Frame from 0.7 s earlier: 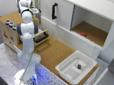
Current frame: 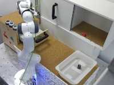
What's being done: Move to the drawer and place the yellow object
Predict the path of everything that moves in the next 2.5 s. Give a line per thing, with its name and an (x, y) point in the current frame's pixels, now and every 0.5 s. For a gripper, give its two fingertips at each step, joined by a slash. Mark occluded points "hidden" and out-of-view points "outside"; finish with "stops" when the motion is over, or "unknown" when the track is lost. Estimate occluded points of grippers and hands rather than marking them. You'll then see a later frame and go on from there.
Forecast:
yellow toy banana: hidden hidden hidden (31, 22) (34, 26) (37, 30)
gripper: (31, 18)/(25, 19) (30, 18)/(24, 19) (28, 19)/(26, 19) (30, 18)/(28, 18) (36, 24)/(33, 24) (38, 29)/(36, 30)

